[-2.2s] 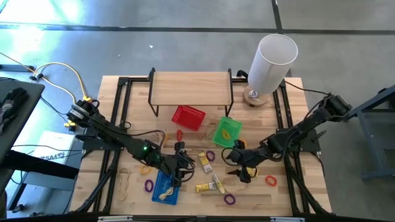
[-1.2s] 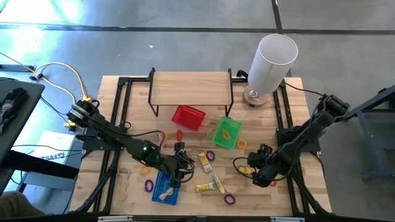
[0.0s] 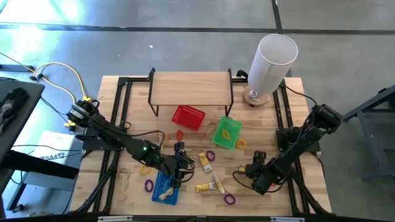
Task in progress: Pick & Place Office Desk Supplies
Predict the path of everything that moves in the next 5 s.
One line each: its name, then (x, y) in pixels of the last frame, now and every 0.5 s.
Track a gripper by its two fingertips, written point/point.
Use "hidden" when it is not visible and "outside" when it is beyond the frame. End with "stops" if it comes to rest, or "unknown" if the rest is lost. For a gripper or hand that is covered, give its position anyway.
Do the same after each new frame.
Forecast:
yellow glue tube: (248, 171) (248, 170) (247, 171) (245, 173) (240, 173) (225, 169) (209, 166) (206, 163) (203, 162) (201, 157) (199, 152)
robot's left gripper: (195, 163)/(194, 172) (195, 163)/(194, 172) (195, 163)/(194, 172) (195, 163)/(194, 172) (196, 165)/(193, 174) (201, 161)/(198, 167) (202, 161)/(199, 167) (205, 159)/(202, 165) (204, 161)/(203, 164) (203, 162)/(203, 163) (191, 139)/(191, 140)
robot's right gripper: (252, 178)/(252, 166) (249, 177)/(250, 165) (248, 177)/(249, 168) (248, 176)/(248, 172) (244, 175)/(244, 171) (226, 167)/(225, 163) (211, 168)/(210, 164) (209, 166)/(208, 161) (208, 166)/(207, 162) (208, 167)/(207, 158) (217, 170)/(218, 156)

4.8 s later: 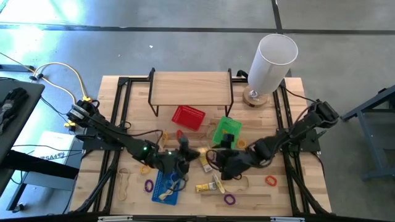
yellow glue tube: (199, 152) hidden (191, 122) (192, 120) (193, 118) (194, 117) (194, 117) (192, 118) (190, 121) stops
robot's left gripper: (200, 152)/(200, 154) (187, 126)/(187, 128) (191, 122)/(191, 123) (191, 118)/(191, 120) (191, 116)/(191, 118) (190, 117)/(190, 119) (190, 119)/(190, 120) (189, 117)/(190, 119) (190, 115)/(190, 120) (189, 124)/(190, 130) (186, 149)/(185, 154)
robot's right gripper: (211, 162)/(212, 150) (220, 175)/(221, 161) (220, 170)/(221, 157) (220, 171)/(221, 159) (220, 172)/(220, 159) (219, 174)/(219, 161) (219, 174)/(219, 161) (219, 174)/(219, 161) (219, 174)/(219, 161) (225, 179)/(224, 166) (243, 167)/(248, 157)

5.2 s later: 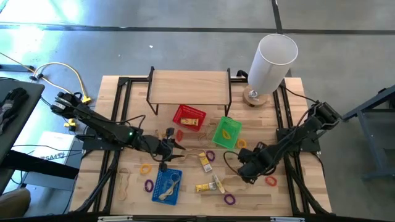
robot's right gripper: (249, 169)/(254, 159) (257, 179)/(264, 170) (262, 191)/(270, 183) (266, 188)/(273, 179) (264, 189)/(271, 181) (265, 185)/(267, 183) (264, 184)/(264, 183) (251, 172)/(251, 172) (241, 158)/(241, 157) (227, 151)/(227, 151) (225, 135)/(225, 135)

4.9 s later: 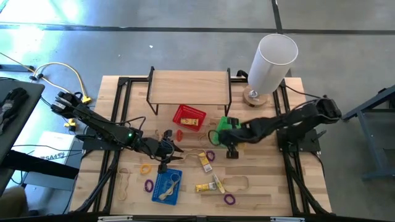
robot's right gripper: (223, 140)/(223, 140) (223, 134)/(223, 133) (222, 136)/(224, 130) (222, 153)/(223, 146) (246, 177)/(247, 170) (244, 183)/(244, 175) (241, 186)/(241, 179) (240, 182)/(240, 174) (242, 180)/(242, 173) (242, 177)/(242, 170) (243, 175)/(243, 170)

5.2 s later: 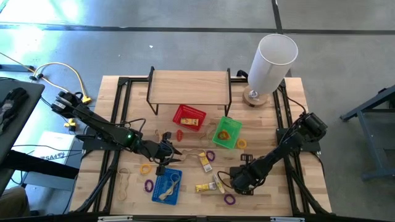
beige rubber band: (235, 183) (233, 178) (232, 166) (218, 162) (204, 159) (200, 157) (198, 154) (197, 153) (196, 154) (196, 155) (194, 162)
robot's left gripper: (182, 155)/(181, 161) (182, 155)/(181, 161) (182, 155)/(181, 161) (184, 154)/(184, 160) (191, 154)/(189, 166) (198, 156)/(196, 169) (199, 158)/(196, 169) (198, 161)/(197, 165) (198, 163)/(198, 163) (197, 162)/(197, 162) (193, 167)/(193, 167)
robot's right gripper: (243, 173)/(243, 171) (244, 167)/(244, 167) (235, 159)/(235, 159) (219, 161)/(219, 161) (205, 159)/(205, 159) (199, 151)/(199, 151) (197, 145)/(197, 145) (197, 146)/(197, 146) (198, 151)/(198, 151) (201, 159)/(201, 151) (211, 164)/(212, 154)

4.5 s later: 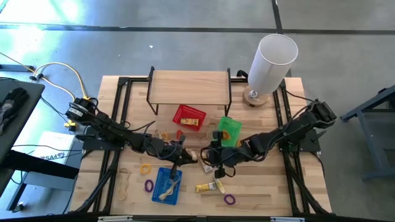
beige rubber band: (196, 155) (194, 162) (177, 173) (172, 184) (170, 184) (169, 183) (169, 185) stops
robot's left gripper: (197, 162)/(197, 162) (193, 167)/(193, 167) (177, 180)/(177, 180) (176, 192)/(176, 192) (170, 187)/(170, 187) (169, 188)/(169, 188) (161, 180)/(163, 182) (164, 187)/(166, 192) (164, 182)/(165, 187) (161, 160)/(162, 166) (159, 136)/(161, 141)
robot's right gripper: (201, 159)/(201, 151) (211, 164)/(212, 154) (215, 167)/(215, 159) (215, 167)/(216, 159) (216, 166)/(216, 158) (216, 166)/(216, 158) (216, 166)/(216, 158) (216, 167)/(216, 159) (217, 163)/(218, 155) stops

